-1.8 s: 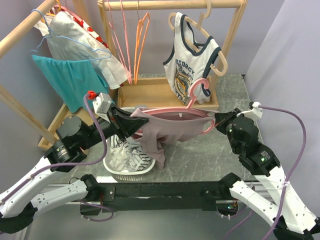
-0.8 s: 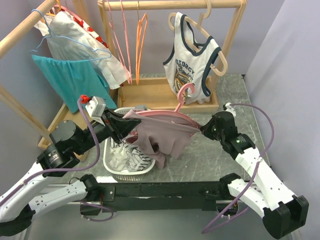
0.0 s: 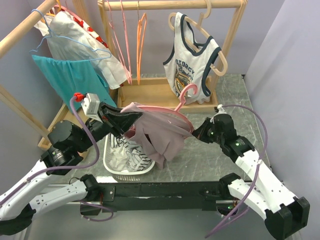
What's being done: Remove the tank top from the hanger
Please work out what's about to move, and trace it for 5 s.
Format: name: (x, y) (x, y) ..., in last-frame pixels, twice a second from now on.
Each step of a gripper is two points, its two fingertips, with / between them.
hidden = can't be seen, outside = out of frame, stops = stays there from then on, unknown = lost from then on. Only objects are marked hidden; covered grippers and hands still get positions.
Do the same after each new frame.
mauve tank top: (158, 133) (154, 132) (151, 131) (147, 131) (143, 130) (147, 131) (151, 136) (153, 137) stops
thick pink plastic hanger: (162, 118) (157, 116) (153, 114) (149, 113) (146, 111) (152, 109) (166, 124) (168, 125) stops
robot's left gripper: (140, 109)/(141, 110) (137, 108)/(137, 109) (134, 103)/(135, 104) (126, 104)/(127, 104) (124, 100)/(124, 101) (134, 100)/(134, 101) (151, 109)/(151, 109) (157, 110)/(158, 111) (159, 112)/(159, 112) (159, 110)/(160, 110) (162, 110)/(163, 111)
robot's right gripper: (193, 133)/(193, 133) (193, 133)/(193, 133) (182, 138)/(182, 138) (184, 136)/(184, 136) (170, 143)/(170, 143) (171, 136)/(179, 138) (179, 125)/(187, 128) (170, 119)/(178, 122) (180, 109)/(185, 113) (182, 108)/(186, 113) (189, 112)/(197, 115)

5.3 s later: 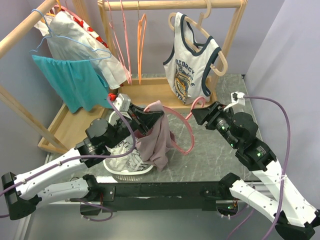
mauve tank top: (155, 137) (156, 138) (156, 140) (157, 141) (158, 140) (159, 139) (160, 138) (160, 132) (158, 133) (161, 140) (172, 143)
thick pink plastic hanger: (172, 127) (173, 129) (176, 130) (178, 131) (182, 130) (185, 129) (188, 129) (195, 132) (206, 135) (215, 135) (220, 134)
robot's left gripper: (162, 110)/(163, 111) (163, 113)/(164, 113) (162, 111)/(166, 116) (164, 111)/(170, 118) (154, 110)/(162, 119) (156, 128)/(162, 133) (167, 129)/(168, 129) (157, 113)/(157, 113) (153, 107)/(153, 107) (182, 118)/(182, 118) (182, 127)/(187, 130)
robot's right gripper: (191, 109)/(200, 111) (188, 104)/(193, 105) (194, 106)/(197, 106) (197, 107)/(200, 108) (206, 107)/(210, 109) (208, 105)/(212, 107) (208, 107)/(212, 108) (216, 110)/(220, 111) (224, 116)/(229, 118) (242, 118)/(246, 121) (246, 120)/(250, 123)

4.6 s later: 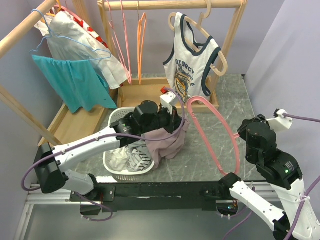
mauve tank top: (165, 140) (175, 145) (177, 146) (178, 146) (178, 146) (177, 124) (136, 105) (125, 127) (128, 148) stops
thick pink plastic hanger: (218, 135) (221, 134) (225, 132) (227, 132) (227, 133) (231, 133) (225, 132) (215, 128) (212, 129) (209, 132) (207, 139)
robot's left gripper: (185, 121)/(185, 121) (179, 130)/(187, 134) (171, 138)/(185, 145) (176, 142)/(184, 147) (180, 146)/(180, 146) (182, 105)/(182, 105) (131, 84)/(131, 84) (122, 108)/(123, 108) (130, 141)/(130, 141) (123, 143)/(141, 143) (137, 107)/(152, 116)
robot's right gripper: (244, 119)/(248, 122) (248, 120)/(251, 123) (256, 119)/(259, 122) (258, 119)/(262, 123) (259, 120)/(263, 123) (263, 123)/(267, 126) (256, 120)/(260, 123) (242, 113)/(245, 115) (238, 112)/(242, 114) (235, 112)/(239, 115) (221, 117)/(225, 118)

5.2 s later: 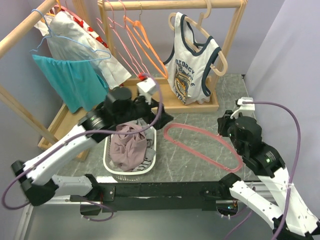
thick pink plastic hanger: (206, 144) (203, 145) (202, 144) (203, 142) (198, 134) (181, 118) (165, 96) (161, 70) (158, 55) (152, 47) (148, 42)
robot's left gripper: (160, 104)/(173, 117) (180, 120)/(183, 136) (177, 136)/(178, 149) (179, 137)/(179, 138) (180, 136)/(180, 137) (163, 132)/(163, 132) (149, 117)/(150, 118) (154, 90)/(155, 90) (155, 75)/(156, 75) (150, 64)/(150, 65) (148, 60)/(148, 60)
robot's right gripper: (218, 118)/(222, 118) (211, 118)/(215, 117) (211, 116)/(215, 115) (211, 116)/(216, 115) (213, 115)/(219, 115) (216, 113)/(225, 113) (218, 113)/(227, 113) (217, 114)/(227, 114) (215, 117)/(224, 117) (212, 117)/(221, 117) (212, 117)/(221, 118)

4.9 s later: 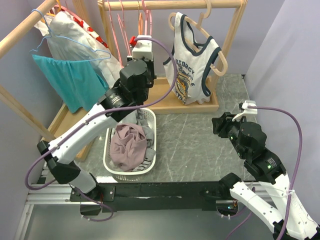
white printed tank top with navy trim: (190, 67) (190, 67) (190, 67) (190, 67) (190, 67) (190, 67) (189, 66) (189, 65) (193, 64) (196, 62) (197, 80)
beige hanger: (199, 39) (199, 39) (199, 39) (199, 39) (199, 39) (199, 39) (199, 39) (199, 39) (203, 39) (206, 39) (209, 63)
robot's left gripper: (147, 58)/(147, 58) (152, 63)/(156, 63) (136, 68)/(158, 69) (149, 80)/(167, 90) (172, 114)/(184, 128) (172, 116)/(184, 130) (171, 116)/(183, 129) (170, 114)/(182, 127) (167, 112)/(181, 124) (160, 106)/(176, 116) (160, 106)/(176, 115)
robot's right gripper: (212, 117)/(221, 118) (213, 118)/(222, 119) (209, 113)/(225, 115) (227, 73)/(247, 78) (219, 44)/(239, 47) (211, 54)/(227, 54) (205, 55)/(214, 55) (207, 53)/(209, 53) (211, 52)/(212, 52) (214, 55)/(216, 55) (217, 84)/(219, 84)

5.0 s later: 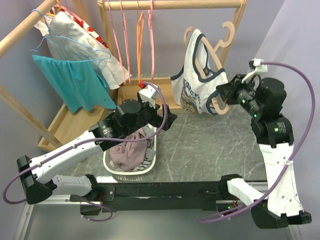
thick pink plastic hanger: (151, 41) (153, 41) (153, 41) (153, 41) (153, 41) (155, 40) (158, 39) (155, 39) stops
white printed tank top with navy trim: (198, 82) (188, 97) (189, 106) (190, 109) (189, 108) (189, 108) (191, 109) (196, 111) (195, 111) (193, 110) (192, 110)
beige hanger: (210, 65) (195, 96) (198, 108) (198, 110) (198, 111) (200, 114) (205, 117) (209, 109) (208, 107) (209, 106) (214, 103)
robot's left gripper: (160, 106)/(177, 115) (169, 94)/(187, 103) (157, 83)/(174, 88) (166, 93)/(180, 100) (178, 96)/(179, 96) (171, 80)/(171, 80) (170, 85)/(170, 85) (171, 104)/(181, 109) (177, 99)/(191, 105) (185, 102)/(199, 103) (200, 95)/(201, 95)
robot's right gripper: (217, 86)/(219, 86) (204, 115)/(206, 115) (207, 128)/(208, 128) (207, 129)/(209, 129) (208, 129)/(209, 129) (210, 133)/(211, 133) (213, 137)/(215, 137) (217, 130)/(219, 130) (214, 127)/(216, 127) (214, 127)/(215, 127) (211, 132)/(212, 132)

